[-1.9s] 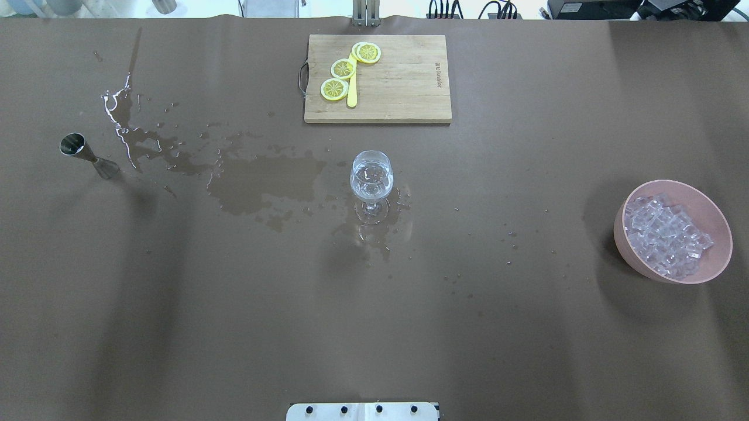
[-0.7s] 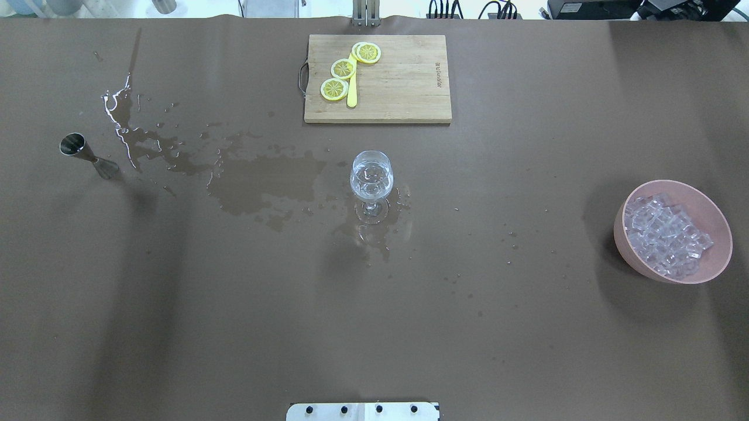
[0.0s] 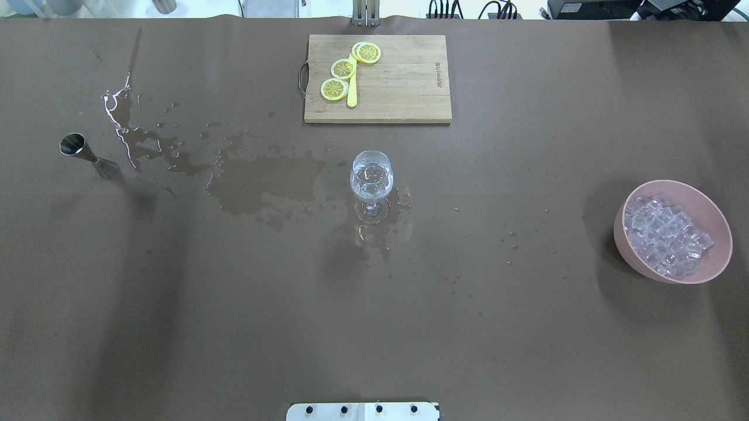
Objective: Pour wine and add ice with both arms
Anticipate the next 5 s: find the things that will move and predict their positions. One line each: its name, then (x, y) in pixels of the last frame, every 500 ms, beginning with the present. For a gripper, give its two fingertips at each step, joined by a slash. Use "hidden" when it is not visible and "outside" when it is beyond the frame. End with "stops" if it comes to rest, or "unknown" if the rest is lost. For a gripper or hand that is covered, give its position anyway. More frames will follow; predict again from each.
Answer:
robot's left gripper: outside outside outside outside outside/(17, 137) (5, 118)/(38, 142) (16, 139)/(48, 164) (34, 152)/(68, 174) (52, 159)/(85, 176) (62, 153)/(98, 167) (79, 155)/(115, 169)

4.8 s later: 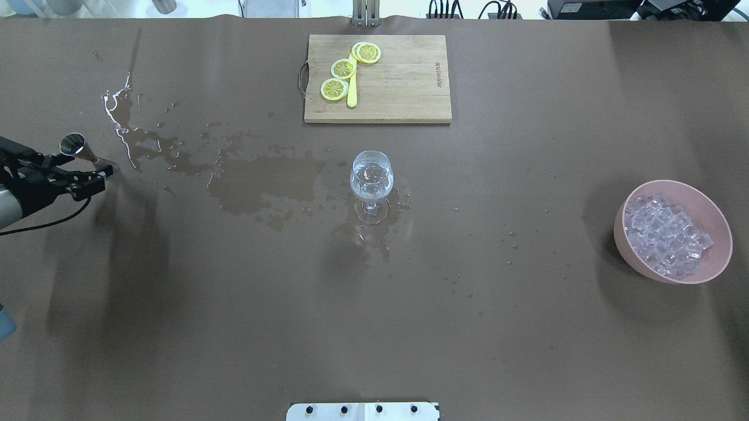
steel jigger: (89, 157) (89, 157) (89, 157) (88, 157) (86, 155) (82, 154) (83, 150) (98, 138) (114, 126) (141, 113) (180, 97)
robot's left gripper: (75, 154)/(112, 168) (82, 155)/(117, 170) (86, 155)/(121, 167) (81, 153)/(116, 162) (79, 147)/(110, 154) (87, 147)/(105, 151) (92, 149)/(101, 152) (108, 134)/(116, 137) (132, 118)/(140, 121) (166, 113)/(174, 116) (194, 97)/(202, 102)

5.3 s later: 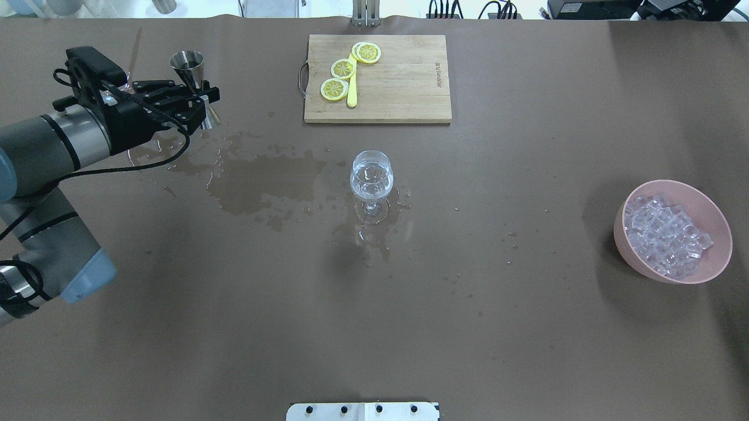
steel jigger: (195, 88) (206, 90) (247, 102) (294, 117) (323, 126) (334, 135) (336, 140) (331, 137) stops
robot's left gripper: (210, 88)/(218, 93) (220, 89)/(228, 95) (253, 100)/(261, 106) (299, 118)/(308, 125) (324, 121)/(332, 131) (334, 124)/(341, 133) (334, 128)/(339, 138) (332, 122)/(336, 132) (327, 116)/(329, 125) (328, 123)/(329, 132) (333, 125)/(333, 134)

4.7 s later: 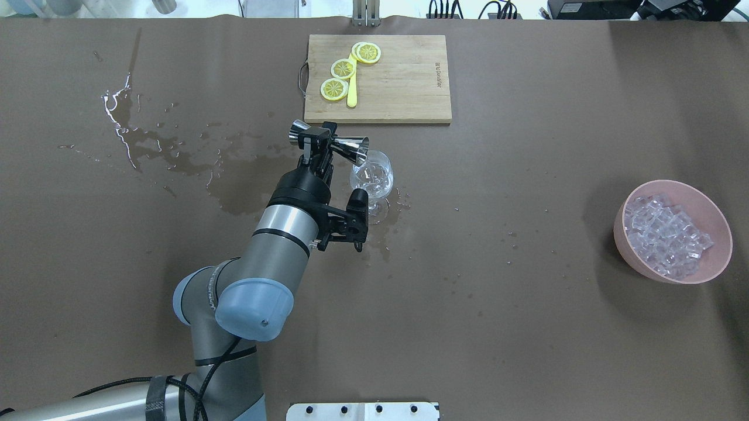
steel jigger: (329, 143) (329, 134) (330, 125) (296, 110) (225, 90) (164, 76) (124, 77) (101, 82) (86, 88) (74, 94) (79, 98)
robot's left gripper: (333, 124)/(333, 134) (335, 126)/(334, 135) (338, 111)/(340, 120) (298, 98)/(308, 106) (237, 87)/(250, 91) (171, 74)/(182, 74) (125, 78)/(135, 78) (93, 88)/(102, 88) (82, 91)/(92, 91) (80, 95)/(91, 94) (77, 99)/(96, 98)
robot's right gripper: outside outside outside outside outside (681, 162)/(721, 155) (664, 172)/(705, 163) stops

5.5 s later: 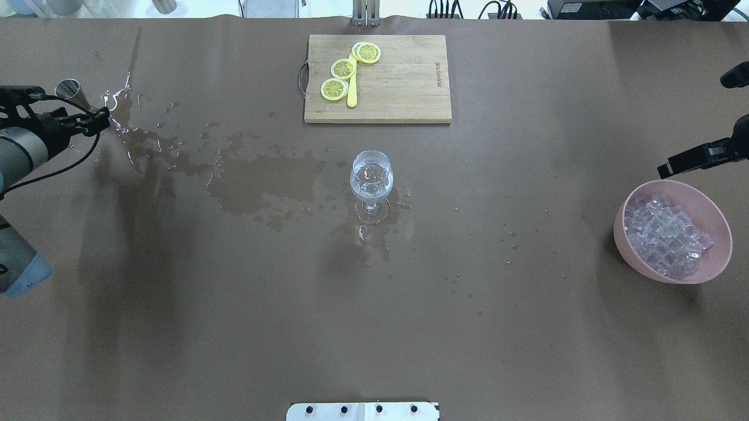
clear ice cube: (648, 228) (648, 228) (648, 228) (648, 228) (648, 228) (648, 228) (647, 227) (646, 226) (645, 226) (557, 190) (498, 181)
robot's left gripper: (70, 109)/(107, 110) (32, 123)/(71, 124) outside/(1, 115) outside outside outside outside outside outside outside outside
robot's right gripper: (662, 172)/(702, 163) (664, 174)/(705, 165) (664, 182)/(706, 172) (655, 201)/(696, 189) (648, 214)/(688, 201) (652, 229)/(688, 218) (654, 238)/(681, 230) (661, 238)/(672, 234) (646, 225)/(657, 221) (562, 187)/(575, 184) (456, 192)/(470, 191)

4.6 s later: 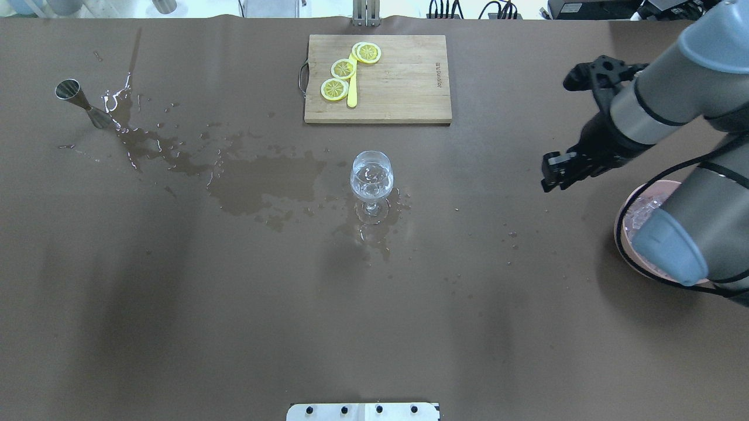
clear ice cube: (547, 186) (491, 181) (436, 175) (380, 170) (376, 173) (374, 177) stops
robot's right gripper: (546, 186)/(559, 184) (446, 191)/(460, 191) (385, 176)/(400, 177) (372, 169)/(387, 170) (363, 163)/(388, 164) (369, 146)/(421, 150) (519, 127)/(565, 126) (701, 122)/(745, 114) outside outside outside

